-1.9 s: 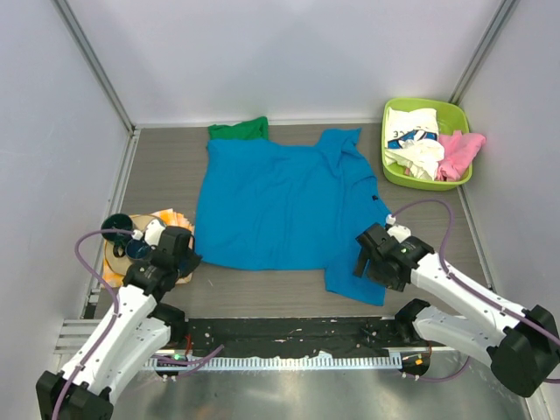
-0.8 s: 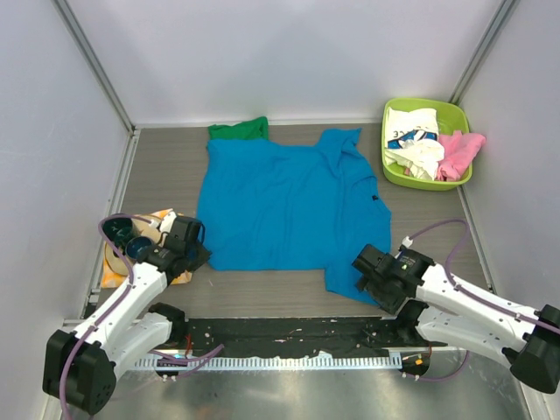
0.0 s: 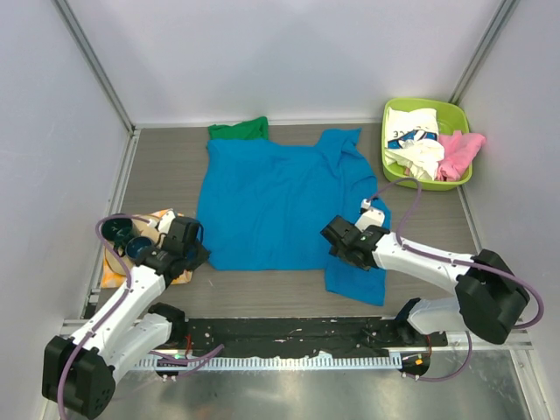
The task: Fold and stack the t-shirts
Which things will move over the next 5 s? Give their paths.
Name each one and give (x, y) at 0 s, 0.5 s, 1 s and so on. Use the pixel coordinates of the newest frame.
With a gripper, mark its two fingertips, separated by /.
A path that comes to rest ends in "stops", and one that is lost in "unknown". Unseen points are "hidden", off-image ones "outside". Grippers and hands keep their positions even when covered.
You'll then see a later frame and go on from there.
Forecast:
robot's right gripper: (340, 251)/(360, 259) (337, 249)/(357, 257) (333, 239)/(355, 246) (343, 259)/(369, 270) (353, 282)/(373, 293) (358, 284)/(376, 295) (364, 284)/(375, 292) (371, 282)/(371, 282) (360, 274)/(376, 284) (365, 275)/(384, 289) (368, 275)/(384, 290)

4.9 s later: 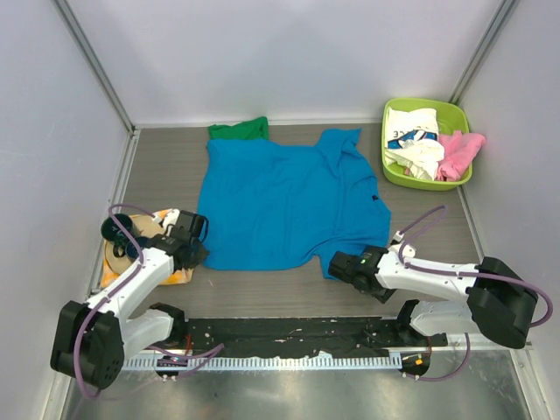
robot's left gripper: (200, 259)/(200, 258) (199, 261)/(200, 261) (199, 262)/(199, 262) (196, 248)/(196, 247) (186, 249)/(186, 248) (186, 248)/(186, 248) (191, 265)/(206, 253) (198, 267)/(208, 258) (204, 259)/(211, 253) (203, 267)/(203, 267) (200, 257)/(200, 257)
robot's right gripper: (367, 275)/(384, 290) (370, 275)/(382, 286) (376, 280)/(376, 280) (370, 251)/(370, 251) (393, 237)/(394, 237) (390, 227)/(390, 227) (379, 227)/(379, 227) stops

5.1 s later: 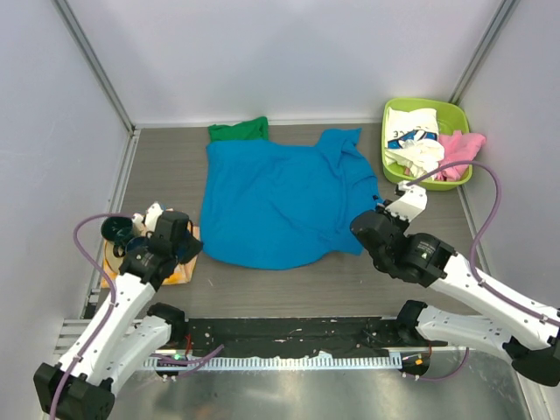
blue t-shirt: (291, 199) (290, 198) (290, 197) (289, 198) (289, 199) (289, 199) (289, 199) (289, 199) (289, 199) (289, 194) (291, 187)
robot's left gripper: (199, 244)/(200, 243) (194, 218)/(194, 218) (204, 199)/(204, 198) (203, 264)/(219, 246) (205, 259)/(216, 248) (207, 246)/(219, 235) (207, 254)/(218, 245) (210, 257)/(220, 251) (213, 255)/(213, 255) (205, 233)/(205, 233) (206, 217)/(206, 217)
robot's right gripper: (374, 216)/(375, 217) (382, 183)/(382, 183) (374, 180)/(375, 180) (371, 189)/(372, 189) (372, 194)/(372, 194) (371, 195)/(371, 195) (369, 201)/(370, 201) (368, 205)/(368, 205) (367, 205)/(367, 206) (372, 193)/(373, 193) (387, 180)/(388, 181)

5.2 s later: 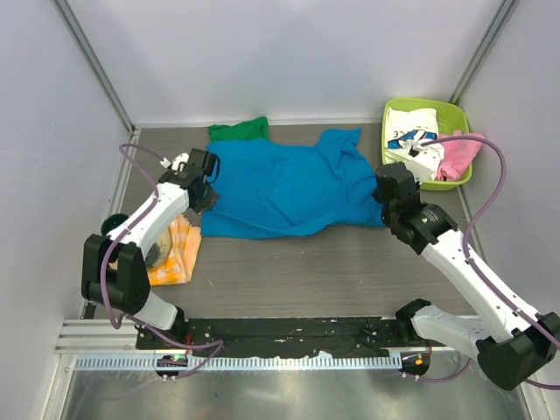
blue t-shirt: (291, 186) (291, 185) (291, 184) (291, 183) (291, 183) (291, 183) (291, 183) (291, 183) (291, 185) (289, 189) (288, 204)
robot's left gripper: (208, 206)/(209, 206) (200, 200)/(200, 199) (202, 197)/(202, 197) (207, 192)/(207, 191) (198, 198)/(200, 197) (193, 216)/(214, 196) (221, 217)/(246, 201) (223, 218)/(248, 205) (223, 221)/(248, 211) (224, 237)/(251, 229) (232, 261)/(261, 254)
robot's right gripper: (387, 182)/(388, 182) (382, 185)/(382, 185) (374, 173)/(375, 173) (360, 167)/(360, 167) (352, 164)/(352, 164) (347, 159)/(374, 169) (343, 196)/(370, 202) (346, 213)/(372, 219) (344, 223)/(369, 230) (351, 239)/(379, 248) (359, 242)/(390, 253)

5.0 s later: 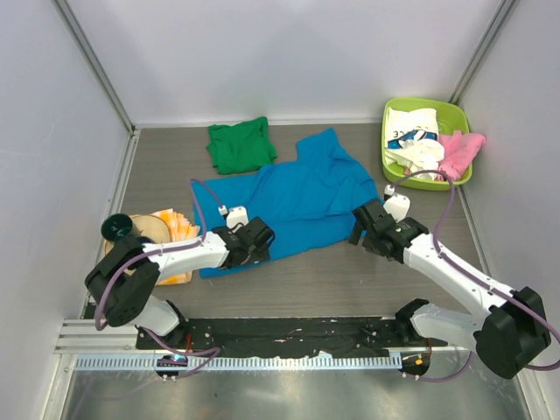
blue t-shirt: (288, 206) (289, 207) (290, 207) (295, 214) stops
robot's left gripper: (231, 262)/(260, 255) (219, 269)/(249, 259) (217, 252)/(245, 241) (216, 257)/(245, 246) (219, 262)/(247, 251) (221, 251)/(251, 242) stops
robot's right gripper: (359, 239)/(390, 250) (335, 213)/(364, 222) (320, 219)/(346, 226) (326, 248)/(353, 255) (339, 259)/(370, 267) (350, 221)/(370, 227) (353, 230)/(360, 232) (355, 234)/(360, 236) (354, 234)/(354, 234) (339, 208)/(339, 208) (308, 198)/(335, 204)

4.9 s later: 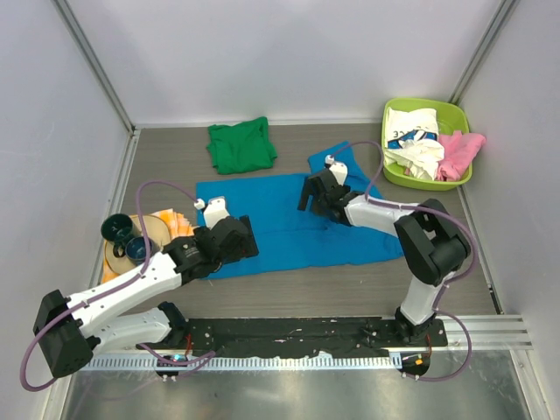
blue t-shirt: (297, 217) (297, 217) (297, 217) (297, 218) (300, 229) (302, 242) (300, 250) (297, 257) stops
robot's left gripper: (224, 250)/(254, 243) (228, 255)/(258, 251) (230, 251)/(260, 247) (232, 255)/(261, 250) (235, 261)/(264, 258) (236, 279)/(266, 277) (229, 297)/(260, 296) (215, 217)/(246, 206) (196, 216)/(220, 205) (205, 220)/(221, 212) (201, 216)/(212, 209)
robot's right gripper: (304, 203)/(330, 208) (338, 197)/(368, 205) (338, 231)/(367, 238) (335, 242)/(364, 248) (338, 259)/(368, 267) (338, 270)/(368, 279) (335, 282)/(366, 288) (345, 192)/(373, 204) (347, 165)/(372, 176) (344, 159)/(369, 171) (340, 164)/(365, 175)

